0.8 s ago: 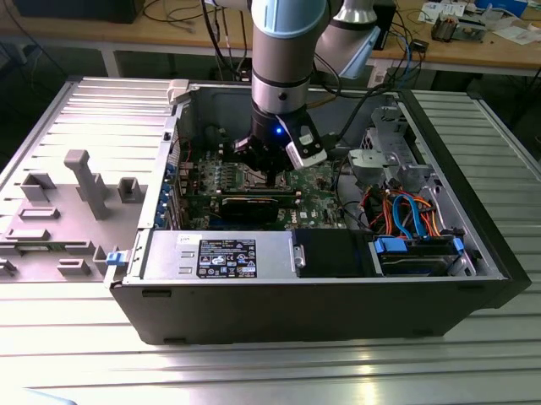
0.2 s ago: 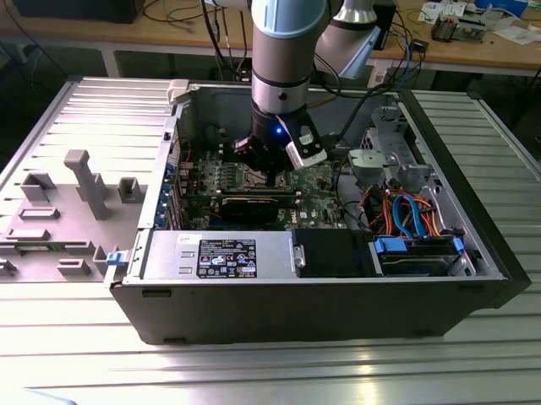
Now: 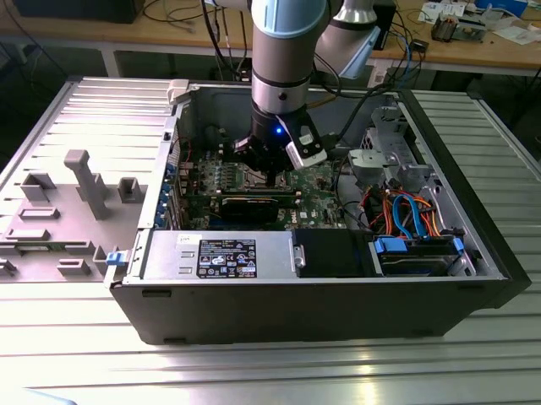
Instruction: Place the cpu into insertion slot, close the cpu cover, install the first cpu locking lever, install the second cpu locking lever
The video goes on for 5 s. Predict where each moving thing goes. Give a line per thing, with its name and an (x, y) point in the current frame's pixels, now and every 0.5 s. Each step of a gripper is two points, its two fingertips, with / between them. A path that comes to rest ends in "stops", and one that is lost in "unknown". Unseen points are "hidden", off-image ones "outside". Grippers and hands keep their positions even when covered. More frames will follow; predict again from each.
gripper: (269, 189)/(269, 189) (267, 189)/(267, 189) (264, 184)/(263, 184) (261, 186)/(261, 186) (261, 186)/(261, 186) (261, 186)/(261, 186) (261, 186)/(261, 186) (261, 186)/(260, 186) (257, 189)/(257, 189) (256, 189)/(256, 189) (252, 191)/(252, 191)

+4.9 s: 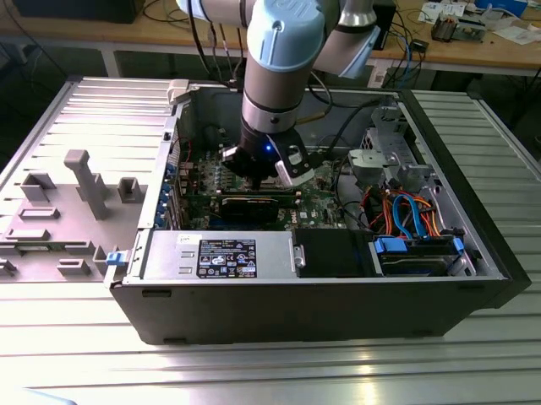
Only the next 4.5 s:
gripper: (254, 191)/(254, 191) (248, 192)/(248, 192) (240, 192)/(240, 192) (240, 193)/(240, 193) (241, 194)/(240, 194) (240, 193)/(240, 193) (240, 192)/(239, 192) (240, 193)/(239, 193) (239, 188)/(239, 188) (239, 186)/(239, 186)

